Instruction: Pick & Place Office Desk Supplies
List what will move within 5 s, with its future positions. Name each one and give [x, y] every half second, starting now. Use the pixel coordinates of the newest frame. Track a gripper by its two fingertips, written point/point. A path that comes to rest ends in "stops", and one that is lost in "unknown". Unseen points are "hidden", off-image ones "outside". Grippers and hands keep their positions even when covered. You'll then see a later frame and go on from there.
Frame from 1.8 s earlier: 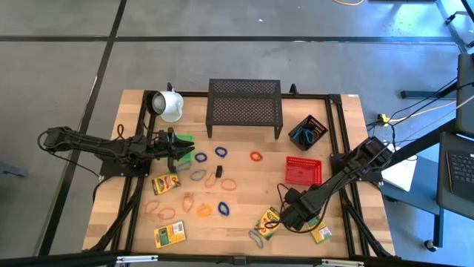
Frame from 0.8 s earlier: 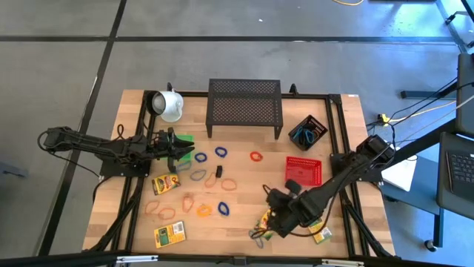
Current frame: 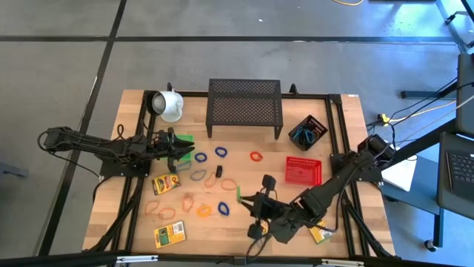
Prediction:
green hair tie: [238, 194] [270, 170] hidden hidden hidden hidden hidden [303, 177] stops
robot's right gripper: [237, 198]/[238, 197] [268, 173]/[269, 172] [305, 172]/[306, 172] [307, 177]/[308, 176] [303, 175]/[309, 173] [300, 180]/[309, 175] [259, 173]/[267, 166] [247, 171]/[253, 164] [248, 165]/[254, 159] [249, 165]/[255, 159] [250, 164]/[250, 163]

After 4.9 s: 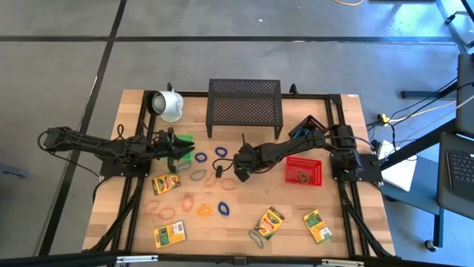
red hair tie: hidden hidden [242, 154] [238, 165] [255, 164] [284, 152] hidden [292, 174] hidden [292, 175] [292, 175]
robot's right gripper: [250, 164]/[252, 163] [248, 163]/[248, 162] [239, 158]/[240, 157] [232, 167]/[233, 166] [247, 175]/[248, 174] [296, 171]/[297, 170] [302, 174]/[303, 173] [299, 175]/[302, 174] [297, 178]/[304, 174] [263, 197]/[268, 193] [262, 221]/[266, 216]

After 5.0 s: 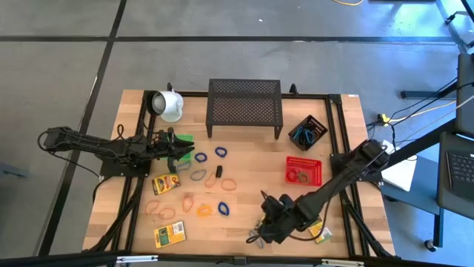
yellow crayon box: [270, 223] [270, 223] [270, 223] [269, 223] [267, 220] [263, 214] [257, 208] [251, 206] [245, 203] [238, 196] [231, 190]
robot's left gripper: [195, 144]/[195, 148] [195, 144]/[195, 148] [195, 144]/[195, 148] [195, 144]/[195, 148] [195, 144]/[195, 148] [195, 144]/[195, 148] [195, 144]/[195, 148] [195, 144]/[195, 148] [193, 141]/[193, 144] [193, 140]/[193, 143] [196, 161]/[194, 168]
robot's right gripper: [262, 221]/[266, 216] [277, 209]/[282, 204] [276, 210]/[281, 206] [276, 212]/[281, 209] [278, 211]/[278, 211] [273, 203]/[273, 203] [267, 200]/[267, 199] [262, 197]/[263, 197] [256, 196]/[256, 196] [244, 193]/[244, 193] [239, 190]/[239, 190]

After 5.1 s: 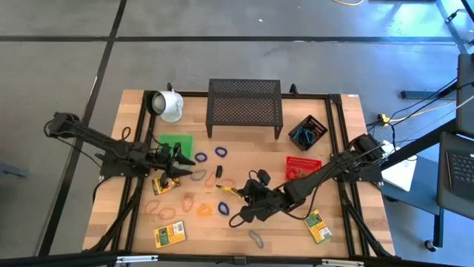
yellow crayon box: [230, 191] [226, 191] [224, 192] [224, 196] [221, 197] [220, 196] [215, 184] [208, 170] [196, 161] [183, 153] [179, 150]
robot's left gripper: [196, 165]/[193, 173] [201, 176]/[199, 186] [220, 193]/[217, 205] [227, 191]/[225, 203] [225, 191]/[224, 202] [225, 195]/[225, 197] [225, 195]/[225, 197] [210, 169]/[211, 170] [189, 142]/[190, 143] [181, 137]/[182, 137] [180, 138]/[182, 139]
robot's right gripper: [238, 191]/[238, 191] [233, 187]/[233, 187] [233, 191]/[233, 191] [233, 194]/[233, 193] [230, 194]/[230, 194] [230, 195]/[230, 194] [232, 198]/[234, 190] [246, 211]/[247, 202] [272, 222]/[275, 215] stops

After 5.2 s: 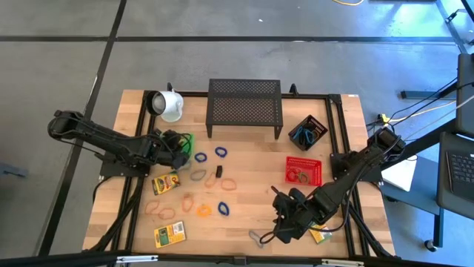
yellow crayon box: [318, 226] [318, 226] [318, 226] [318, 226] [317, 227] [315, 227] hidden [250, 206] [235, 196] [232, 190] [226, 188]
robot's left gripper: [180, 140]/[183, 143] [187, 144]/[190, 148] [197, 158]/[200, 162] [205, 166]/[205, 171] [205, 170]/[205, 174] [205, 169]/[205, 174] [209, 170]/[209, 176] [205, 187]/[203, 193] [208, 195]/[204, 206] [214, 191]/[211, 203] [219, 188]/[217, 201]
robot's right gripper: [274, 221]/[277, 214] [293, 221]/[298, 215] [303, 224]/[304, 216] [307, 219]/[306, 211] [313, 217]/[312, 209] [311, 215]/[311, 214] [290, 210]/[290, 209] [262, 194]/[262, 194] [251, 187]/[251, 187] [248, 184]/[248, 184] [242, 183]/[242, 182]

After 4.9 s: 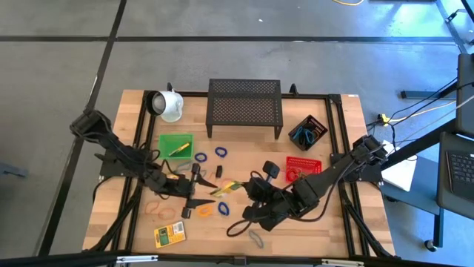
yellow crayon box: [226, 188] [224, 187] [221, 185] [220, 188] [219, 188] [210, 168] [190, 142] [180, 138] [180, 142] [181, 142] [184, 151]
robot's left gripper: [218, 188]/[216, 201] [221, 184]/[219, 196] [221, 186]/[220, 191] [220, 189]/[220, 191] [220, 189]/[220, 190] [210, 167]/[211, 168] [188, 144]/[189, 145] [177, 140]/[178, 141] [176, 144]/[177, 145] [181, 144]/[182, 146] [181, 154]/[182, 155]
robot's right gripper: [242, 184]/[242, 183] [241, 182]/[241, 182] [239, 183]/[239, 183] [239, 191]/[239, 190] [238, 197]/[241, 187] [244, 201]/[247, 190] stops

